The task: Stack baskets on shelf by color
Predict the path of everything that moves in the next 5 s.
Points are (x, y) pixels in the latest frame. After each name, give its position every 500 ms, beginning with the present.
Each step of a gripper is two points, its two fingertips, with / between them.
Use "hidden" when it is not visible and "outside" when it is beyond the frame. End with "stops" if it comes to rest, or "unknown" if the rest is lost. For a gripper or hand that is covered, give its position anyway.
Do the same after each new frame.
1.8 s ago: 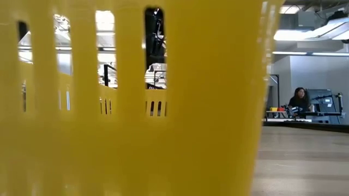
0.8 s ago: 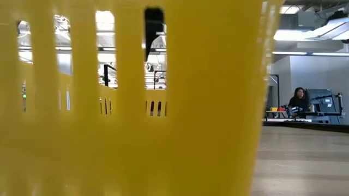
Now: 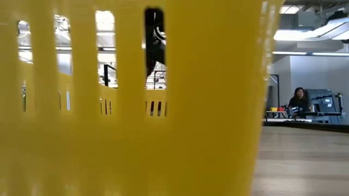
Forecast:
left gripper: (134, 90)/(144, 89) (140, 103)/(151, 101) (131, 65)/(147, 63) (129, 51)/(151, 50) (132, 71)/(156, 70) (135, 96)/(158, 96) (135, 91)/(159, 90) (142, 94)/(157, 94) (149, 92)/(155, 92) (153, 58)/(157, 58) (150, 24)/(153, 24)

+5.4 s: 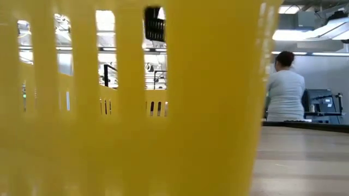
black plastic basket: (152, 25) (150, 49) (149, 73) (148, 86) (148, 88) (148, 87) (148, 96) stops
left gripper: (137, 17)/(140, 17) (136, 44)/(138, 44) (134, 70)/(137, 70) (133, 83)/(136, 83) (133, 84)/(135, 84) (133, 84)/(135, 84) (129, 83)/(140, 83) (131, 63)/(145, 62) (134, 42)/(148, 42) outside outside

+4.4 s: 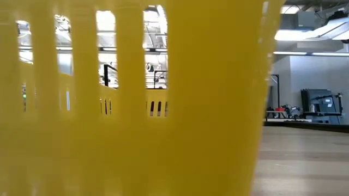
yellow plastic basket: (128, 98) (128, 98) (128, 98) (128, 98) (129, 98) (130, 98) (125, 90) (130, 56) (154, 29) (174, 37) (189, 53)
left gripper: outside outside outside outside outside outside (86, 97)/(107, 97) (120, 54)/(126, 56) (141, 21)/(143, 21) (163, 35)/(165, 35) (177, 52)/(179, 51)

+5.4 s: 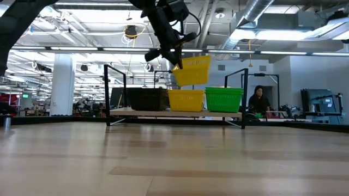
yellow plastic basket: (192, 71) (187, 78) (186, 79) (186, 80) (186, 83) (185, 92) (183, 97) stops
left gripper: (180, 69)/(182, 69) (176, 76)/(178, 75) (176, 76)/(178, 76) (176, 76)/(178, 76) (175, 78)/(178, 78) (175, 84)/(178, 83) (175, 80)/(182, 78) (163, 30)/(168, 29) outside outside outside
right gripper: outside outside outside outside outside outside outside outside (268, 28)/(270, 30) (259, 62)/(261, 64) (261, 84)/(263, 86)

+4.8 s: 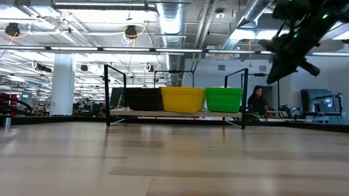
yellow plastic basket: (183, 98) (180, 98) (176, 97) (175, 97) stops
yellow plastic basket: (183, 101) (180, 101) (176, 100) (175, 100) stops
black plastic basket: (146, 98) (142, 98) (138, 98) (137, 98) stops
black plastic basket: (146, 101) (142, 101) (138, 101) (137, 101) stops
stack of green baskets: (224, 100) (220, 99) (216, 99) (215, 99) stops
wooden shelf with black frame: (176, 106) (172, 106) (169, 107) (168, 107) stops
left gripper: outside outside outside outside outside outside outside (140, 62)/(142, 62) (134, 84)/(136, 84) (144, 90)/(146, 90) (140, 93)/(142, 93)
right gripper: (267, 82)/(269, 84) (253, 86)/(255, 88) (240, 89)/(242, 91) (243, 96)/(245, 98) (243, 97)/(245, 99) (238, 93)/(240, 95) (237, 41)/(238, 43) outside outside outside outside

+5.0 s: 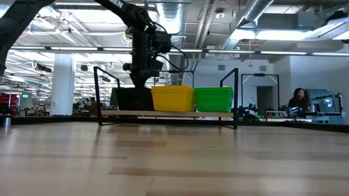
left gripper: (140, 93)/(142, 93) (135, 94)/(137, 94) (127, 93)/(129, 93) (141, 91)/(143, 91) (160, 88)/(162, 87) (173, 88)/(176, 88) (164, 91)/(166, 90) (175, 87)/(177, 87) (168, 93)/(174, 92) (166, 93)/(170, 92) (169, 92)/(173, 91)

